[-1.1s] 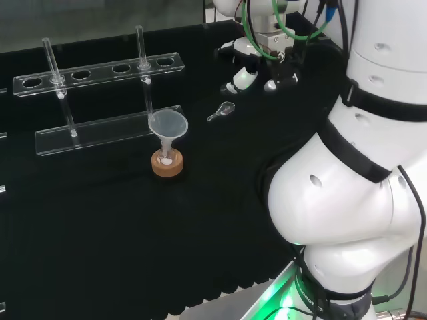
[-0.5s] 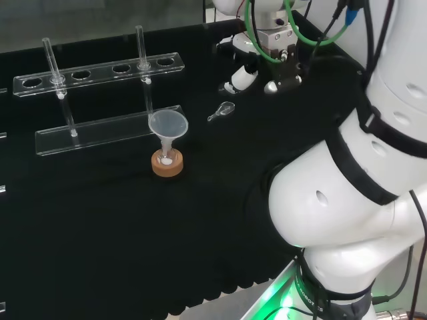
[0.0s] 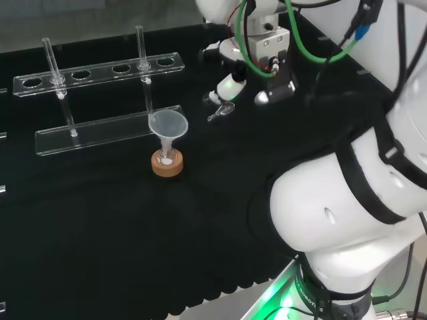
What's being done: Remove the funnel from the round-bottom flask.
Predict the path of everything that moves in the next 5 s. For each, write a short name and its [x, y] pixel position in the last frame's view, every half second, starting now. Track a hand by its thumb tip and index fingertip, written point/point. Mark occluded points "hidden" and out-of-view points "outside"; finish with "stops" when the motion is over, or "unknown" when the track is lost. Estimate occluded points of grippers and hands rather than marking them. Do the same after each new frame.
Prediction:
translucent plastic funnel: [167, 129] [167, 129] [167, 129] [167, 129] [167, 129] [167, 129] [167, 129] [167, 129] [167, 126] [165, 120] [164, 114]
white and black robot hand: [206, 100]/[202, 56] [190, 121]/[183, 71] [175, 141]/[163, 86] [162, 150]/[151, 93] [157, 149]/[142, 97] [162, 150]/[147, 99] [163, 151]/[149, 102] [164, 152]/[151, 105] [163, 147]/[153, 105] [162, 138]/[156, 101] [161, 130]/[158, 98]

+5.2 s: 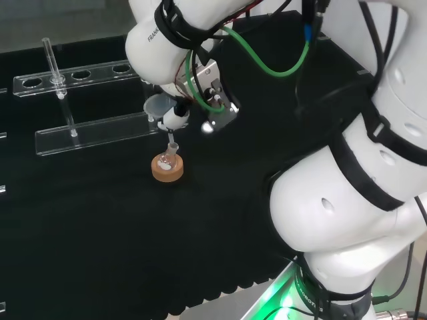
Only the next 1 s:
translucent plastic funnel: [163, 112] [156, 88] [151, 69]
white and black robot hand: [160, 126]/[159, 97] [152, 104]/[153, 73] [145, 87]/[148, 55]

